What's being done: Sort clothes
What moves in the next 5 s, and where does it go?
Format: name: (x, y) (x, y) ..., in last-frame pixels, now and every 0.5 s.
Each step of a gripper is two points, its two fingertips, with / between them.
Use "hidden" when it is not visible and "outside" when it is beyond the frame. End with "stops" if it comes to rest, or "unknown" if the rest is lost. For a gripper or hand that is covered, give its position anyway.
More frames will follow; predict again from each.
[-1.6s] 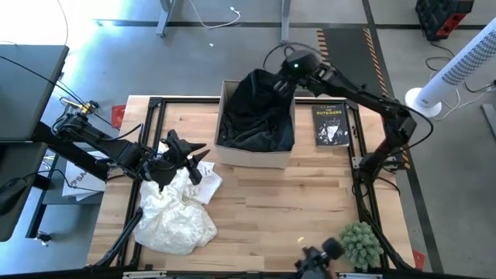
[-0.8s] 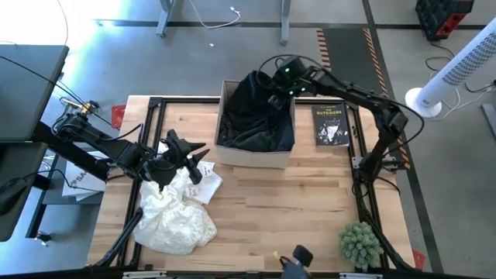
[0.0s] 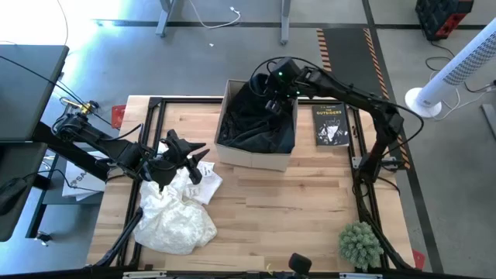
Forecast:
gray fabric box: (257, 126) (256, 127) (254, 130) (253, 136) (257, 130) (260, 125) (261, 124) (262, 125) (262, 126) (267, 122) (270, 120)
black garment: (258, 118) (257, 120) (255, 124) (253, 132) (257, 126) (260, 120) (261, 121) (262, 123) (262, 123) (267, 120) (270, 118)
robot's right gripper: (270, 96)/(271, 95) (274, 72)/(275, 70) (254, 99)/(255, 97) (245, 104)/(245, 102) (247, 131)/(247, 129) (259, 104)/(259, 102) (269, 89)/(270, 88) (267, 105)/(267, 103) (252, 124)/(252, 122) (256, 135)/(256, 133) (253, 112)/(253, 110)

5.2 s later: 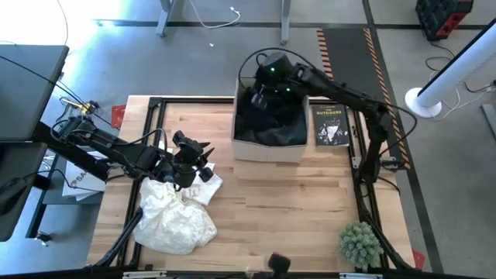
small white garment: (195, 178) (195, 178) (195, 178) (195, 178) (195, 178) (195, 178) (195, 178) (195, 178) (202, 177) (216, 173) (232, 113)
crumpled white sock: (206, 187) (206, 187) (206, 187) (206, 187) (206, 187) (206, 187) (206, 187) (206, 187) (210, 188) (220, 190) (249, 181)
robot's left gripper: (210, 143)/(214, 148) (211, 144)/(214, 149) (208, 144)/(212, 149) (208, 144)/(211, 149) (207, 144)/(211, 148) (207, 144)/(211, 148) (207, 144)/(211, 149) (211, 168)/(212, 173) (207, 187)/(207, 192) (218, 168)/(218, 168) (217, 76)/(217, 76)
robot's right gripper: (253, 89)/(254, 87) (264, 118)/(264, 118) (272, 108)/(272, 107) (298, 110)/(298, 110) (293, 100)/(293, 100) (294, 97)/(294, 97) (292, 103)/(292, 103) (281, 123)/(281, 123) (275, 172)/(275, 172) (274, 167)/(274, 167) (274, 166)/(274, 166)

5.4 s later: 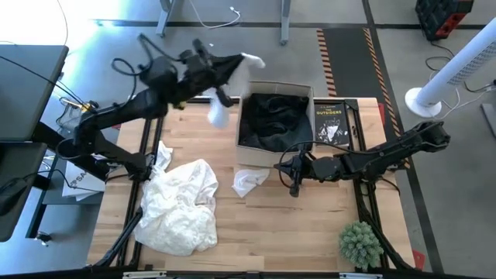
gray fabric box: (275, 124) (275, 124) (275, 124) (275, 124) (273, 124) (269, 124) (265, 124) (272, 118) stops
small white garment: (231, 87) (276, 119) (274, 120) (273, 121) (270, 122) (264, 121) (258, 121) (263, 114) stops
crumpled white sock: (249, 181) (249, 181) (249, 181) (249, 181) (249, 181) (248, 181) (247, 182) (248, 182) (248, 182) (243, 178) (236, 172)
robot's left gripper: (243, 55)/(243, 55) (268, 93)/(268, 93) (264, 119)/(264, 121) (268, 99)/(271, 106) (271, 124)/(273, 128) (262, 111)/(264, 115) (228, 141)/(230, 146) (214, 148)/(217, 152) (212, 149)/(215, 153) (212, 149)/(215, 153) (200, 150)/(203, 154)
robot's right gripper: (274, 166)/(274, 166) (274, 167)/(274, 167) (274, 167)/(274, 167) (274, 167)/(274, 167) (274, 166)/(274, 166) (273, 168)/(273, 168) (252, 186)/(252, 180) (272, 154)/(274, 148) (265, 171)/(265, 163) (250, 188)/(249, 181) (247, 189)/(247, 188)

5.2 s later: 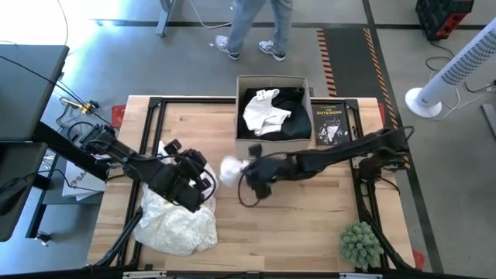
crumpled white sock: (233, 170) (244, 112) (248, 89) (249, 93) (251, 96) stops
long white sock: (161, 158) (161, 158) (161, 158) (161, 158) (161, 158) (161, 158) (161, 158) (161, 158) (166, 154) (197, 136) (217, 145)
robot's left gripper: (199, 152)/(202, 156) (200, 152)/(203, 156) (200, 152)/(203, 156) (201, 148)/(205, 152) (200, 151)/(203, 155) (179, 150)/(183, 153) (163, 141)/(167, 143) (167, 148)/(170, 151) (171, 149)/(171, 149) (198, 127)/(198, 127) (216, 136)/(216, 136)
robot's right gripper: (241, 172)/(241, 172) (251, 96)/(251, 95) (254, 89)/(259, 82) (255, 106)/(258, 103) (254, 96)/(256, 92) (268, 145)/(271, 139) (266, 153)/(268, 147) (266, 155)/(268, 149) (267, 155)/(269, 149) (258, 160)/(259, 154) (235, 167)/(236, 158)

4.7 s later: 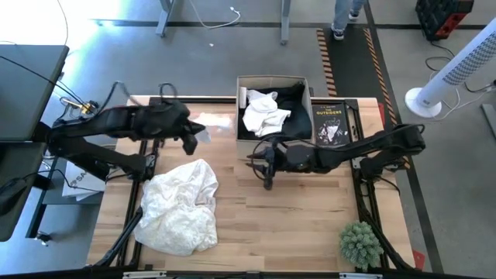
long white sock: (209, 126) (222, 158) (232, 157) (249, 138) (267, 119) (281, 107) stops
robot's left gripper: (205, 127)/(205, 127) (223, 144)/(223, 144) (236, 164)/(236, 164) (213, 146)/(214, 149) (209, 153)/(210, 156) stops
robot's right gripper: (247, 164)/(248, 157) (227, 173)/(228, 159) (222, 157)/(225, 144) (242, 115)/(242, 114) (279, 88)/(282, 85) (297, 91)/(302, 87) (288, 107)/(292, 103) (292, 112)/(294, 110) (286, 92)/(288, 89) (285, 111)/(287, 109) (284, 92)/(287, 89)

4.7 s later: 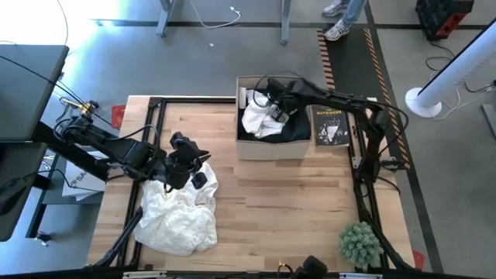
robot's left gripper: (209, 152)/(211, 155) (209, 153)/(211, 156) (209, 152)/(211, 155) (209, 154)/(210, 157) (208, 157)/(210, 160) (208, 157)/(210, 160) (208, 157)/(210, 159) (208, 157)/(209, 159) (206, 160)/(208, 163) (187, 199)/(188, 201) (187, 208)/(187, 208)
robot's right gripper: (286, 105)/(288, 103) (283, 89)/(286, 87) (285, 107)/(287, 104) (270, 115)/(272, 112) (270, 130)/(271, 129) (269, 112)/(269, 111) (277, 134)/(277, 134) (274, 115)/(274, 115) (280, 120)/(282, 111) (282, 185)/(280, 174) (281, 185)/(279, 173)

